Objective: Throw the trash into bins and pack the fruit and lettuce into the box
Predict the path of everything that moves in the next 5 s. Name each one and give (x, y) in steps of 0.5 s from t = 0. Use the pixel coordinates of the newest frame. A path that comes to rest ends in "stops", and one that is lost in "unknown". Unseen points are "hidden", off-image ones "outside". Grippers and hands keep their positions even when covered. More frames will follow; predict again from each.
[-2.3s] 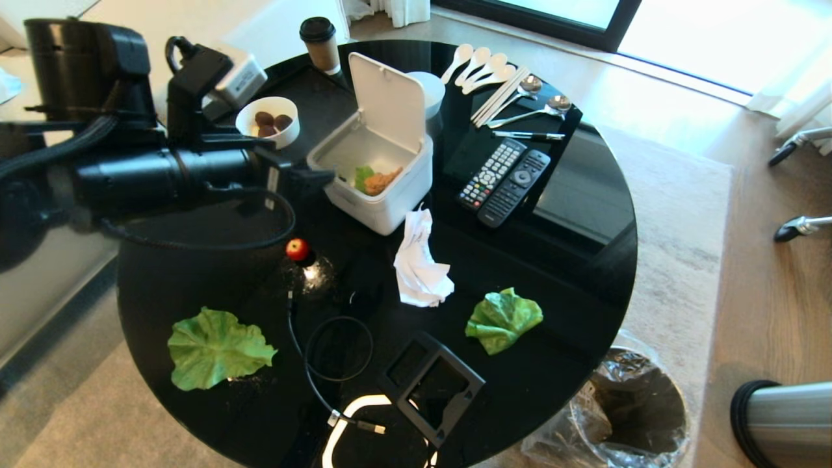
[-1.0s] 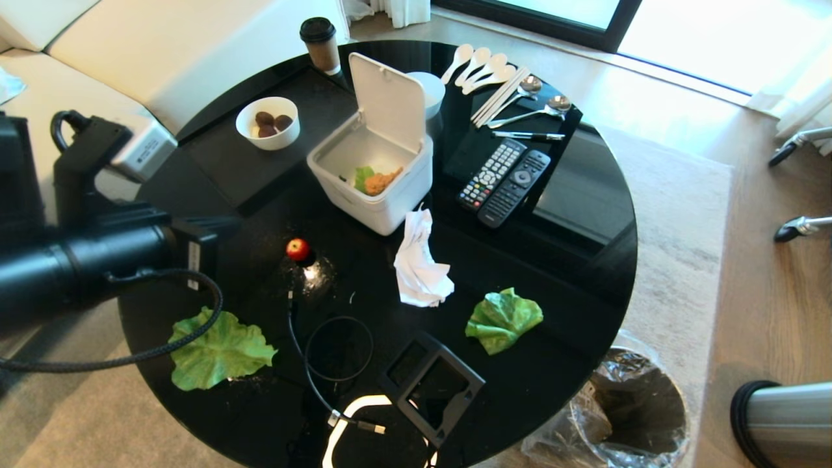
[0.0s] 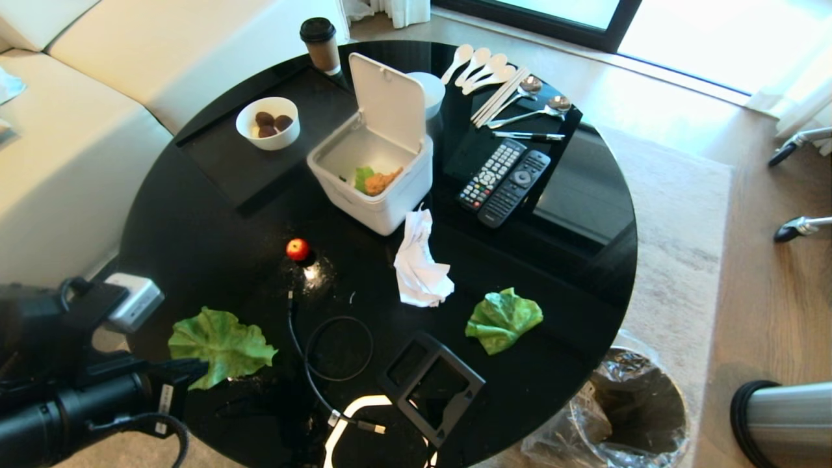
large lettuce leaf: (220, 348) (220, 348) (220, 348) (220, 348) (221, 348) (223, 348) (225, 346) (230, 333) (232, 311) (233, 286) (229, 215)
robot's left gripper: (187, 378) (172, 381) (194, 369) (213, 350) (217, 360) (225, 358) (226, 360) (224, 357) (219, 355) (213, 311) (201, 243)

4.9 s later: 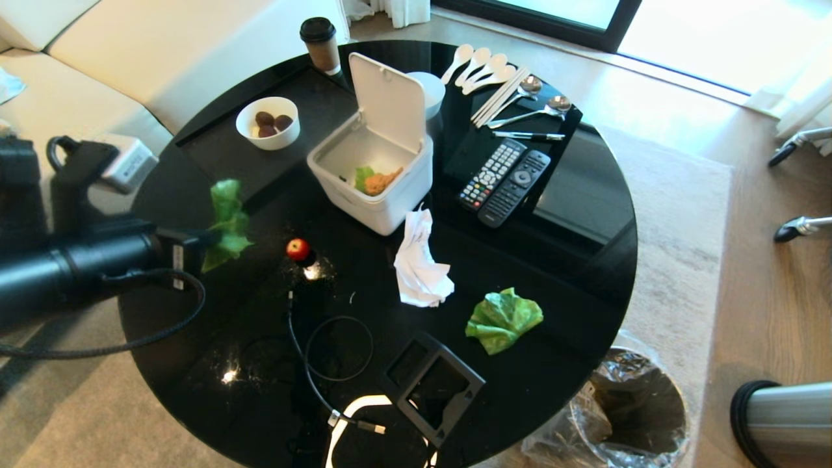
large lettuce leaf: (227, 226) (238, 140) (298, 111) (343, 135) (354, 142) (363, 163) (367, 177) stops
robot's left gripper: (203, 252) (210, 166) (277, 123) (316, 129) (333, 139) (340, 144) (332, 136) (289, 138) (239, 164) (207, 177) (188, 220)

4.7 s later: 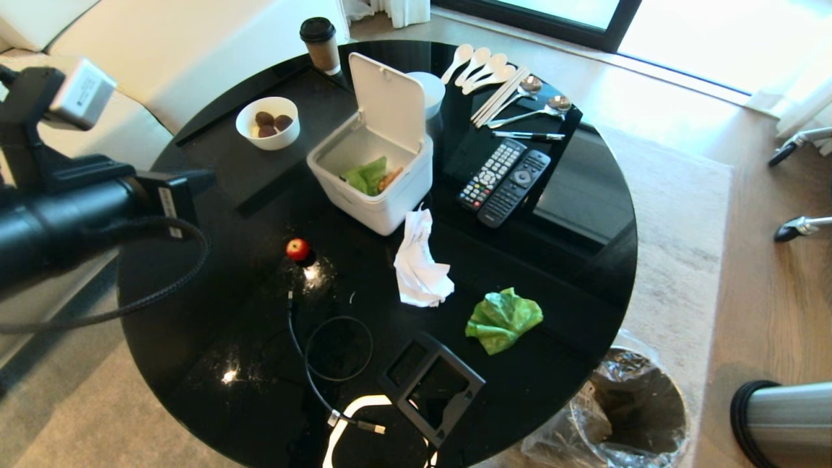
robot's left gripper: (196, 188) (192, 242) (218, 272) (252, 261) (276, 256) (287, 250) (301, 253) (304, 257) stops

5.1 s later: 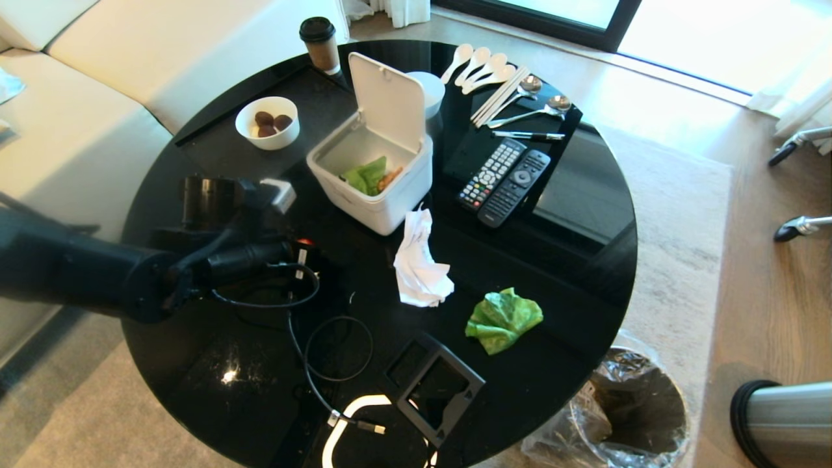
small red fruit: (303, 250) (296, 223) (279, 187) (275, 157) (296, 146) (322, 148) (338, 159) (355, 171) hidden hidden hidden
robot's left gripper: (301, 259) (293, 238) (276, 199) (266, 169) (295, 161) (316, 154) (322, 154) (329, 155) (332, 153) (318, 151) (264, 188)

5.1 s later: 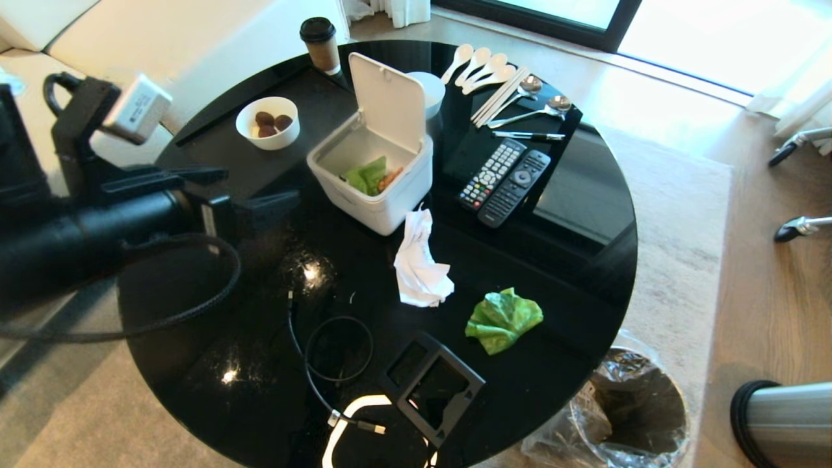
robot's left gripper: (247, 196) (194, 229) (191, 260) (268, 262) (384, 237) (473, 239) (537, 264) (548, 293) (521, 292) (509, 302) (511, 315)

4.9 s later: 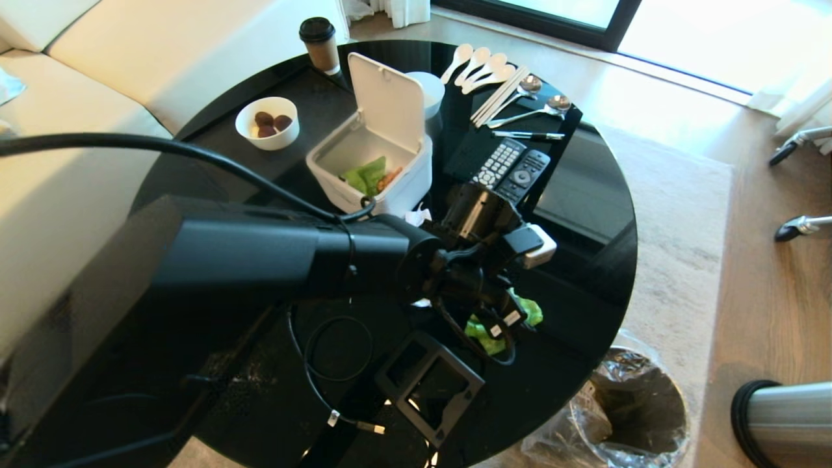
small lettuce leaf: (503, 320) (503, 320) (503, 320) (506, 319) (508, 317) (507, 311) (504, 301) (488, 270) (421, 229) (354, 189) (294, 151)
robot's left gripper: (511, 314) (512, 321) (507, 325) (497, 332) (489, 333) (486, 333) (476, 319) (474, 284) (473, 235) (405, 171) (269, 169)

